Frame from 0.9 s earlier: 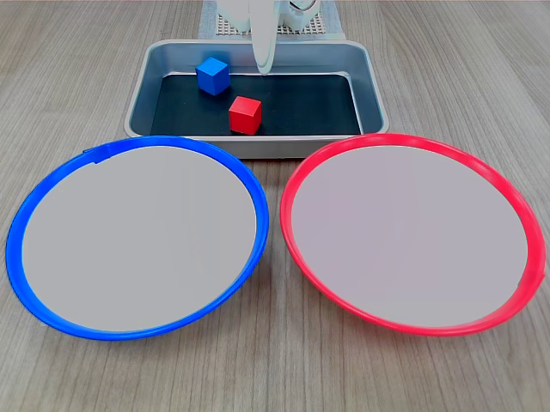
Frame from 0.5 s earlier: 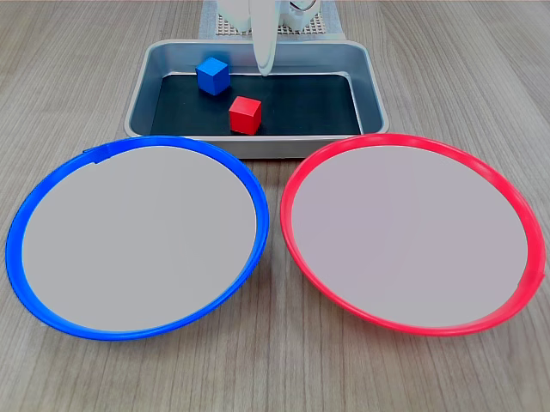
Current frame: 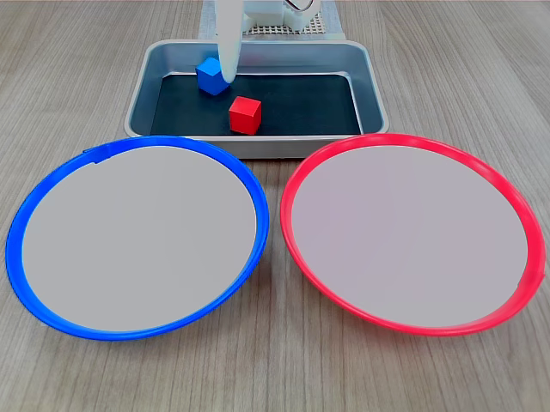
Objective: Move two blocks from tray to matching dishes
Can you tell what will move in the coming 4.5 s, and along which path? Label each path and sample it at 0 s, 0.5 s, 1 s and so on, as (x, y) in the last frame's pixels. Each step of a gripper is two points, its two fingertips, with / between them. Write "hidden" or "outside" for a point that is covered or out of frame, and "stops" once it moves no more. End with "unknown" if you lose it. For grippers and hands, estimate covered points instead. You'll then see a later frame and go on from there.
red cube: (245, 115) (246, 115) (342, 103) (415, 236) (382, 259) stops
blue cube: (212, 76) (212, 76) (212, 76) (212, 76) (212, 76) (200, 110) (188, 143) (180, 197) (152, 248) (132, 246)
white robot gripper: (229, 81)/(231, 74) (238, 121)/(242, 105) (342, 99)/(327, 87) (442, 209)/(376, 191) outside outside outside (164, 201)/(177, 171) (207, 123)/(213, 107) (245, 59)/(248, 64)

